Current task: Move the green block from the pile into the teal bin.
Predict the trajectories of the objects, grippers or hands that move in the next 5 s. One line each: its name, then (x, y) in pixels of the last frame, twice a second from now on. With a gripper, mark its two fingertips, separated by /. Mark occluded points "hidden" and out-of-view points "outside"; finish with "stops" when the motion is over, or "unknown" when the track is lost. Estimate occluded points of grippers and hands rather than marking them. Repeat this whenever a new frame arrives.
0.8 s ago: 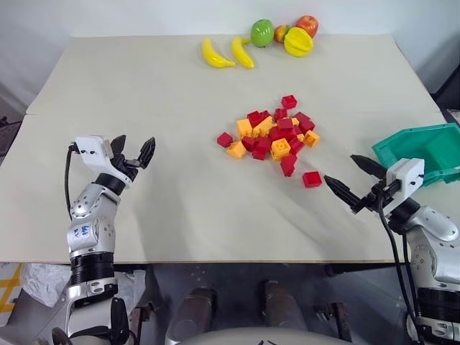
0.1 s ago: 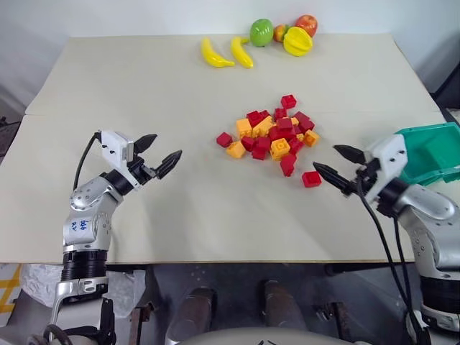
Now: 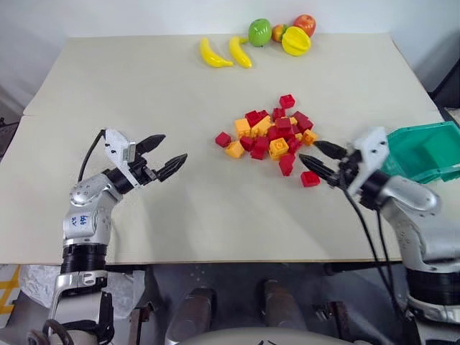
green block: hidden hidden (272, 132) (268, 132) (256, 136) (254, 140) (255, 140) (255, 139) (255, 138) (319, 129) hidden
long orange block: (279, 147) hidden (280, 145) (271, 147) (252, 160) (247, 168) (248, 168) (247, 169) (247, 169) (252, 169) (252, 169)
red block: (284, 126) hidden hidden hidden (313, 149) (317, 152) (317, 152) (316, 153) hidden (324, 154) (323, 153)
red block: (305, 125) (300, 122) hidden (298, 113) (300, 114) (307, 115) (308, 115) (307, 116) (306, 116) (313, 116) (314, 116)
red block: (258, 152) (253, 151) (251, 151) (247, 150) (241, 151) (243, 152) (245, 152) (244, 152) (244, 152) (249, 152) (249, 152)
red block: (247, 142) (242, 142) (239, 142) (235, 142) (223, 140) (221, 139) (223, 139) (222, 139) (221, 139) (226, 138) (226, 138)
left gripper: (165, 135)/(188, 154) (176, 146)/(190, 176) (179, 149)/(190, 183) (177, 144)/(189, 177) (165, 141)/(179, 174) (148, 143)/(163, 174) (139, 143)/(155, 174) (140, 143)/(157, 174) (147, 140)/(164, 172) (190, 141)/(203, 173) (197, 140)/(210, 169)
right gripper: (313, 142)/(298, 155) (267, 134)/(259, 148) (269, 125)/(263, 142) (280, 125)/(274, 142) (269, 131)/(257, 146) (294, 142)/(279, 161) (301, 134)/(284, 158) (266, 122)/(249, 144) (257, 126)/(244, 142) (323, 120)/(306, 135) (371, 116)/(351, 135)

